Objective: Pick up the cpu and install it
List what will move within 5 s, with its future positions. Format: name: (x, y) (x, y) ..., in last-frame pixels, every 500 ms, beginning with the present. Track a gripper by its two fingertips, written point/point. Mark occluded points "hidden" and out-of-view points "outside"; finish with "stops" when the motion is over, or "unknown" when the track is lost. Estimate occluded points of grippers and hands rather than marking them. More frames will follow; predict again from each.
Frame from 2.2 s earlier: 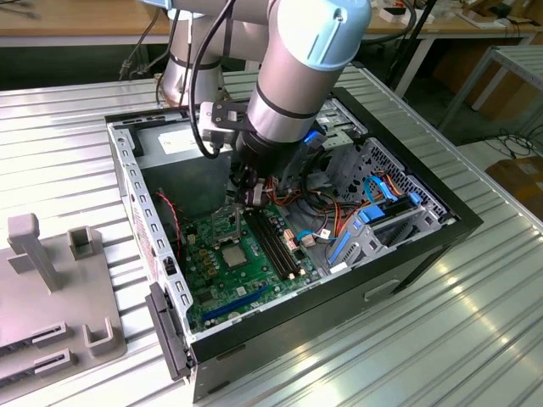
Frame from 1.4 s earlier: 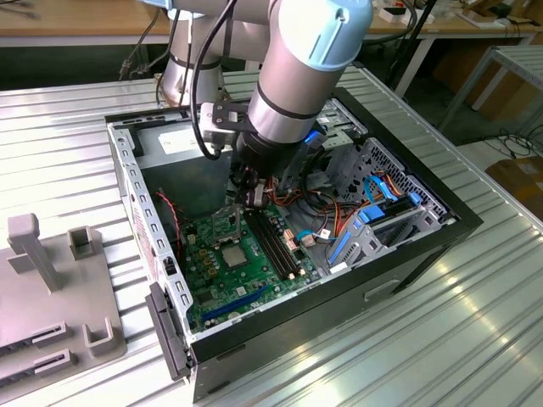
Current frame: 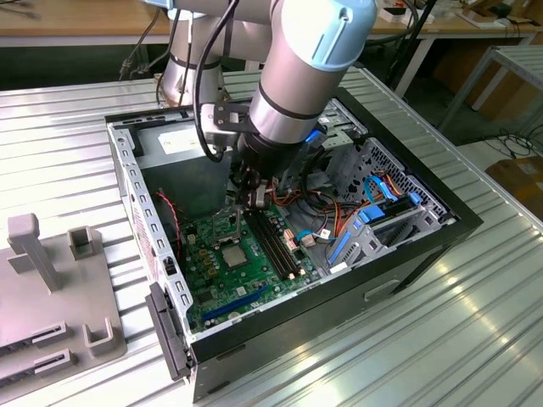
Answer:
metal CPU socket retention bracket: (226, 226) (226, 226) (226, 226) (226, 227) (226, 228) (226, 228) (227, 229) (227, 231) (228, 234) (231, 244) (233, 254)
gripper: (242, 202)/(242, 202) (242, 202)/(242, 202) (243, 202)/(243, 202) (243, 202)/(243, 203) (244, 205)/(244, 205) (245, 207)/(245, 207) (246, 209)/(246, 209) (247, 211)/(247, 211) (247, 212)/(247, 213) stops

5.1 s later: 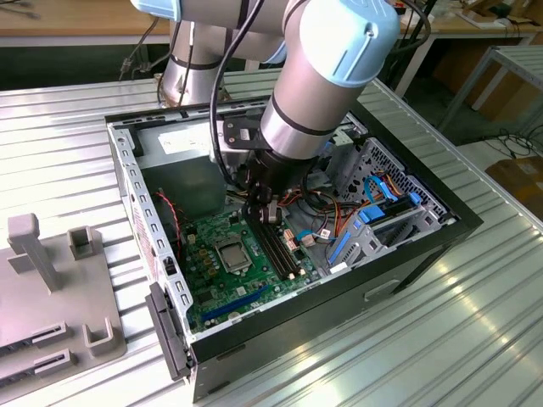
gripper: (249, 215)/(249, 215) (249, 215)/(249, 215) (249, 215)/(249, 215) (247, 215)/(247, 216) (237, 219)/(237, 219) (236, 219)/(236, 219) (236, 219)/(236, 219) (236, 219)/(236, 219) (238, 218)/(238, 219) (242, 217)/(242, 218) (242, 217)/(242, 218)

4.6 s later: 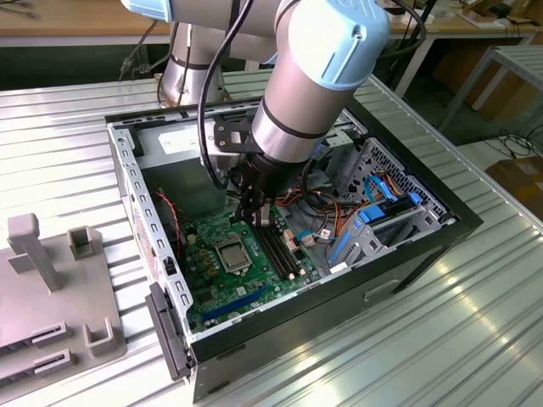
gripper: (242, 217)/(242, 218) (242, 217)/(242, 218) (243, 217)/(243, 217) (252, 213)/(252, 213) (252, 210)/(252, 211) (252, 210)/(252, 210) (252, 208)/(252, 208) (248, 203)/(248, 203) (246, 202)/(246, 203) stops

